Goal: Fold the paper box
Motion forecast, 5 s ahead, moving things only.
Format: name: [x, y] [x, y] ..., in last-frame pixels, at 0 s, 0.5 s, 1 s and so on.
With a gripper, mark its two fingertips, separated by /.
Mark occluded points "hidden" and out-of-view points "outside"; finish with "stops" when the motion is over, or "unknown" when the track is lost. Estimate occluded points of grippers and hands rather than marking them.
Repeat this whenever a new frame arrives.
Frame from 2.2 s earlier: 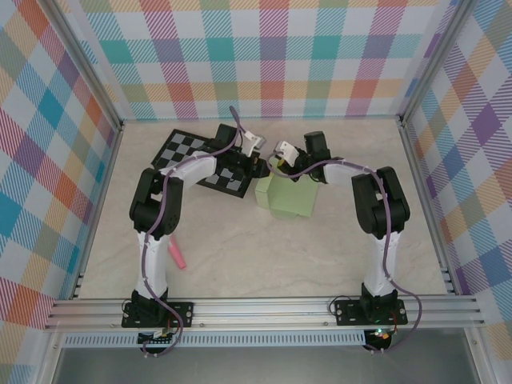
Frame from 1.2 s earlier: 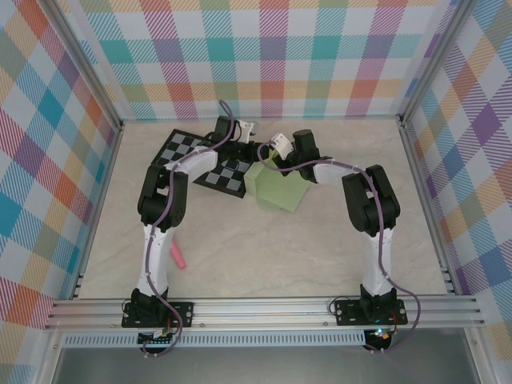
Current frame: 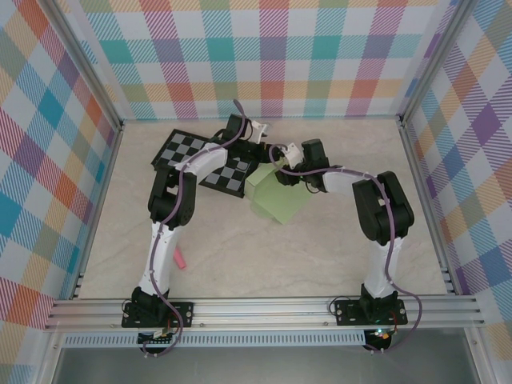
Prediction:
robot's left gripper: [275, 157]/[282, 157] [274, 156]/[281, 157] [269, 154]/[278, 155] [266, 150]/[281, 153] [272, 145]/[290, 157] [272, 150]/[290, 161] [271, 151]/[292, 164] [264, 147]/[286, 160] [263, 157]/[281, 164] [266, 159]/[278, 163] [269, 160]/[278, 163]
robot's right gripper: [277, 173]/[285, 167] [287, 165]/[298, 162] [319, 155]/[342, 170] [319, 165]/[342, 179] [322, 169]/[346, 182] [322, 171]/[346, 183] [323, 173]/[347, 185] [323, 174]/[348, 186] [322, 174]/[347, 186] [322, 174]/[347, 186] [316, 178]/[340, 188]

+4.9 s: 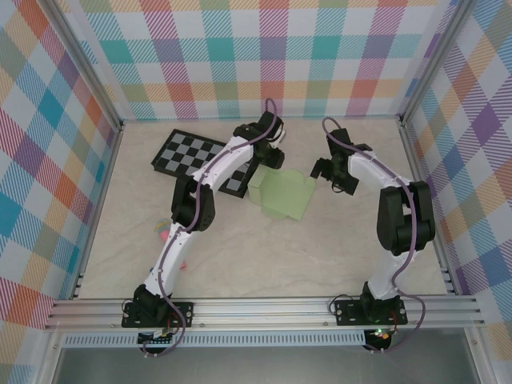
green paper box: [282, 191] [284, 189] [285, 189] [279, 202] [276, 207] [275, 210] [275, 213] [274, 213] [276, 211] [284, 204] [293, 195]
robot's left gripper: [268, 160]/[277, 163] [268, 161]/[276, 162] [278, 159]/[285, 160] [284, 165]/[287, 171] [284, 169]/[286, 176] [284, 170]/[285, 176] [285, 172]/[286, 179] [285, 172]/[286, 179] [286, 171]/[287, 178] [285, 166]/[290, 170] [282, 166]/[289, 166]
robot's right gripper: [318, 177]/[343, 188] [320, 170]/[343, 183] [337, 159]/[356, 170] [303, 174]/[309, 167] [289, 189]/[291, 177] [287, 191]/[287, 182] [285, 192]/[285, 186] [284, 192]/[285, 185] [284, 189]/[289, 177] [316, 157]/[332, 155] [327, 179]/[344, 190]

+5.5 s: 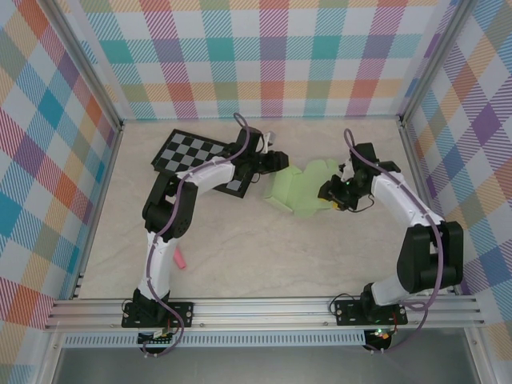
robot's left gripper: [282, 166]/[289, 164] [282, 171]/[289, 168] [285, 173]/[296, 168] [269, 175]/[284, 167] [258, 162]/[270, 164] [262, 172]/[271, 186] [270, 168]/[276, 184] [275, 171]/[279, 182] [276, 175]/[278, 180] [276, 175]/[278, 181] [272, 176]/[274, 180]
robot's right gripper: [320, 198]/[327, 203] [321, 191]/[322, 191] [317, 188]/[318, 188] [331, 185]/[332, 184] [323, 177]/[324, 177] [313, 178]/[319, 163] [347, 183]/[364, 180] [340, 190]/[351, 188] [327, 191]/[334, 185] [326, 187]/[329, 183] [322, 182]/[322, 182]

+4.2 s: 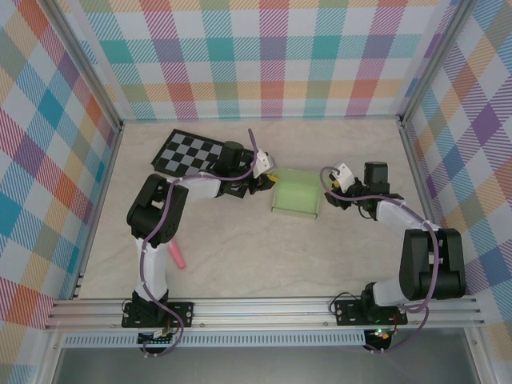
green paper box: [298, 193] [297, 190] [297, 186] [297, 183] [294, 179] [292, 174] [289, 179] [286, 184] [290, 179] [294, 177] [294, 182]
robot's left gripper: [276, 175]/[278, 180] [274, 175]/[276, 182] [271, 171]/[275, 178] [269, 169]/[272, 173] [265, 166]/[271, 176] [263, 159]/[270, 171] [261, 152]/[266, 164] [263, 163]/[264, 166] [270, 164]/[270, 164] [273, 169]/[273, 169] [277, 174]/[277, 175]
robot's right gripper: [325, 192]/[331, 186] [326, 183]/[327, 182] [322, 179]/[322, 179] [325, 177]/[325, 177] [324, 176]/[324, 176] [320, 177]/[320, 177] [317, 180]/[317, 180] [316, 183]/[316, 183] [316, 178]/[316, 178] [314, 173]/[314, 173] [317, 184]/[317, 184]

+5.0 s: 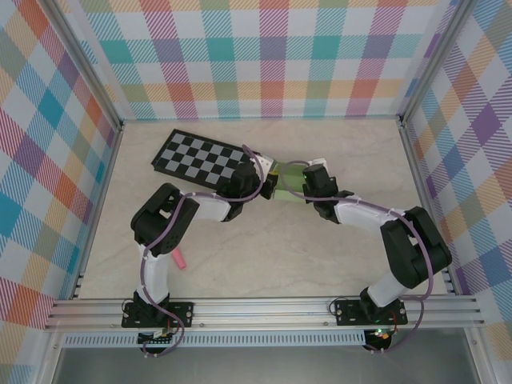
green paper box: [294, 182] [294, 179] [282, 178] [284, 181] [286, 183] [288, 186] [291, 190] [292, 192] [294, 191] [295, 191] [300, 192]
robot's left gripper: [277, 175]/[277, 175] [277, 170]/[277, 171] [267, 164]/[267, 164] [266, 167]/[266, 167] [267, 173]/[268, 173] [272, 178]/[273, 178] [274, 181]/[274, 182] [275, 187]/[276, 187] [273, 187]/[274, 187] [273, 186]/[274, 187] [264, 186]/[284, 194]
robot's right gripper: [317, 184]/[317, 184] [316, 183]/[316, 183] [308, 180]/[308, 180] [306, 179]/[306, 179] [307, 182]/[307, 182] [311, 184]/[311, 184] [312, 188]/[313, 188] [308, 202]/[323, 200] [321, 202]/[343, 206] [311, 176]/[326, 193] [318, 194]/[333, 204]

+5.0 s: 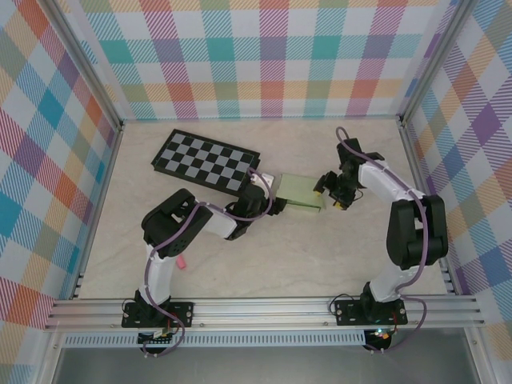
green paper box: [300, 192] [302, 194] [300, 194] [300, 192] [299, 192] [297, 191] [297, 191] [297, 190] [297, 186] [296, 180] [294, 176]
robot's left gripper: [264, 186]/[283, 194] [258, 200]/[279, 212] [259, 173]/[281, 184] [264, 188]/[281, 197] [262, 186]/[280, 194] [248, 179]/[264, 180] [265, 206]/[278, 219] [275, 205]/[283, 221] [276, 196]/[282, 206] [275, 191]/[282, 201] [270, 188]/[276, 194]
robot's right gripper: [318, 194]/[333, 204] [320, 198]/[336, 206] [318, 197]/[336, 201] [316, 194]/[331, 197] [316, 180]/[334, 177] [321, 200]/[333, 203] [322, 209]/[337, 209] [319, 210]/[330, 201] [323, 205]/[331, 197] [323, 199]/[325, 197] [320, 192]/[321, 191]

